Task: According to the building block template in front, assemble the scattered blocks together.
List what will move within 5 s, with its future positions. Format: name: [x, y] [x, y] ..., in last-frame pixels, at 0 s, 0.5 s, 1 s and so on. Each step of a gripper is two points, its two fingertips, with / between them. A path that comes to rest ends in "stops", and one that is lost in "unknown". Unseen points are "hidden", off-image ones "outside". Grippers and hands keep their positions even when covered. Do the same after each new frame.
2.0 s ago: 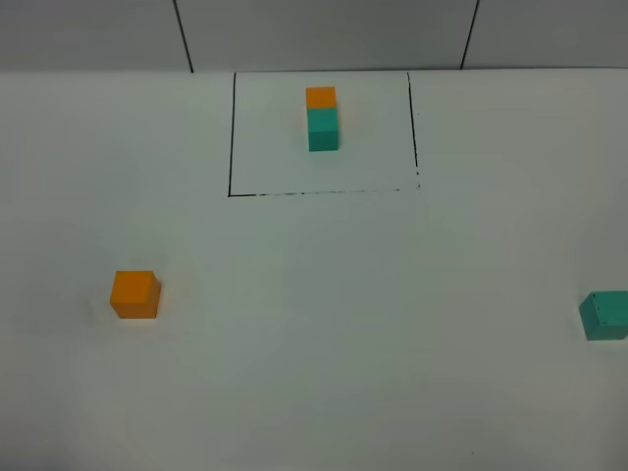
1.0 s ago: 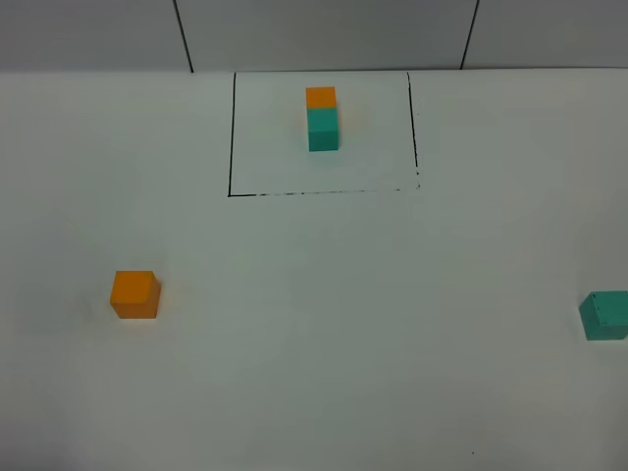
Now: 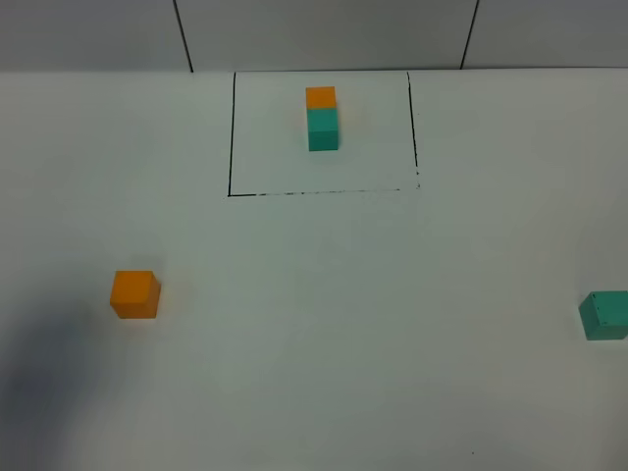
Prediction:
orange cube: [135, 294] [135, 294] [135, 294] [136, 294] [138, 294] [173, 242] [267, 221] [279, 225] [291, 230] [298, 233] [298, 233]
left gripper: outside [16, 290]/[111, 288] [73, 295]/[158, 291] [96, 301]/[167, 297] [117, 310]/[163, 309] [157, 236]/[189, 261] [265, 215]/[271, 242] [277, 218]/[279, 249] [289, 222]/[287, 255] [295, 223]/[292, 258] [297, 208]/[294, 265]

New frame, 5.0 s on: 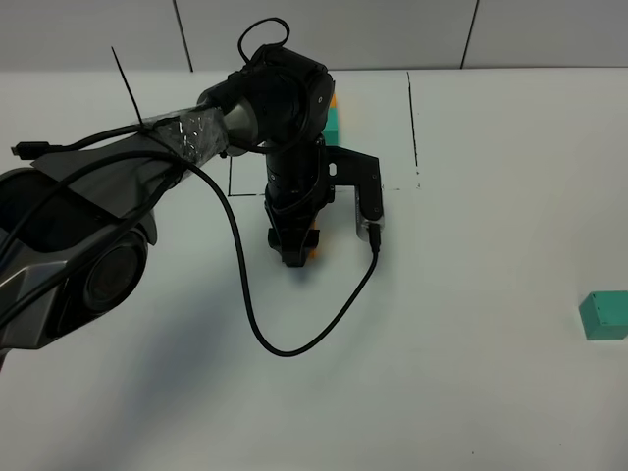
left gripper: [297, 208]/[294, 265] [299, 181]/[302, 232] [161, 126]/[211, 155] [40, 95]/[101, 113] outside outside outside outside outside outside outside

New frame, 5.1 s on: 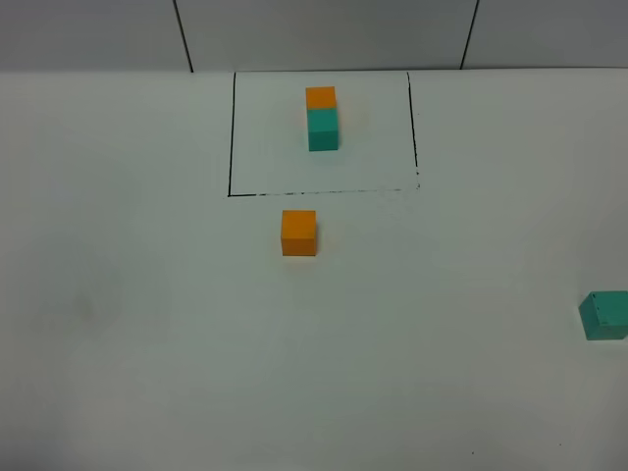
teal cube: [605, 315] [605, 315] [605, 315] [605, 315] [605, 315] [603, 315] [595, 302] [452, 231] [385, 222] [358, 229] [341, 236]
right gripper: outside outside [589, 321]/[626, 316] [581, 322]/[626, 317] [579, 325]/[626, 321] [584, 332]/[626, 329] [582, 323]/[621, 308] [466, 270]/[464, 232] [406, 255]/[399, 217] [376, 257]/[372, 219] [358, 264]/[355, 227]

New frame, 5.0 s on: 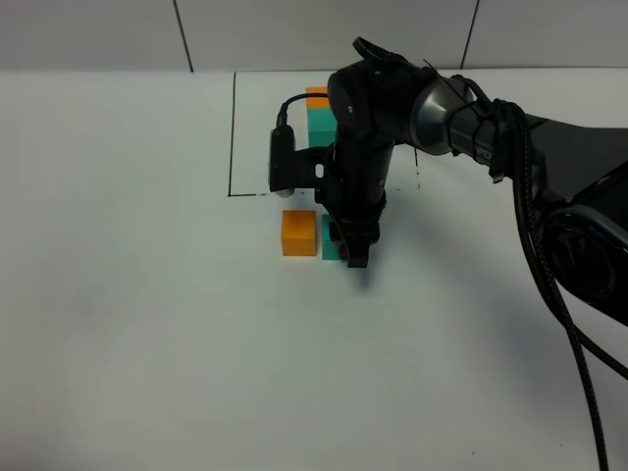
right gripper: [357, 265]/[353, 228] [353, 264]/[350, 227] [347, 265]/[344, 227] [346, 266]/[343, 227] [350, 266]/[347, 220] [362, 260]/[361, 205] [398, 224]/[415, 176] [452, 245]/[482, 215] [434, 233]/[473, 209] [362, 248]/[379, 199] [318, 262]/[322, 203]

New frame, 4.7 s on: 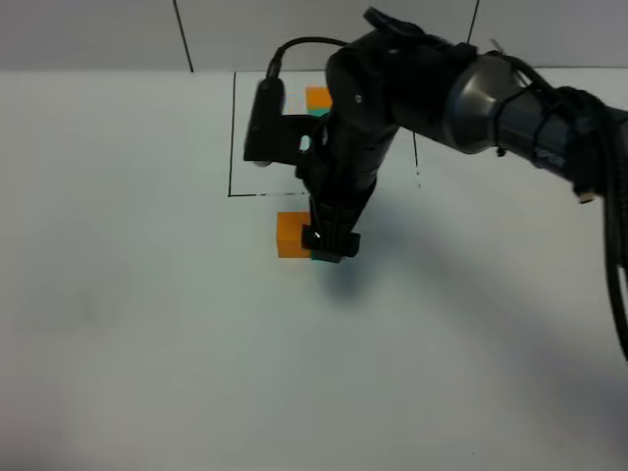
orange cube: [293, 235] [293, 235] [293, 235] [293, 235] [293, 233] [309, 227] [333, 219] [332, 219] stops
teal cube: [328, 236] [328, 236] [328, 236] [328, 236] [328, 236] [334, 240] [340, 246] [334, 246] stops
right gripper: [327, 260]/[330, 201] [313, 263]/[317, 204] [307, 267]/[312, 207] [306, 272]/[312, 212] [304, 273]/[310, 221] [310, 259]/[331, 230] [316, 245]/[358, 235] [313, 244]/[354, 241] [311, 246]/[351, 243] [295, 233]/[362, 229] [335, 183]/[424, 181]

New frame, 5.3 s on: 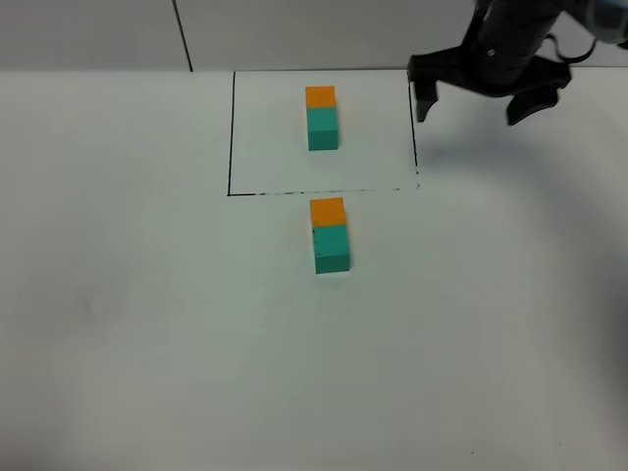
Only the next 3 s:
right gripper: [421, 121]/[511, 124] [496, 119]/[598, 117] outside outside outside outside outside

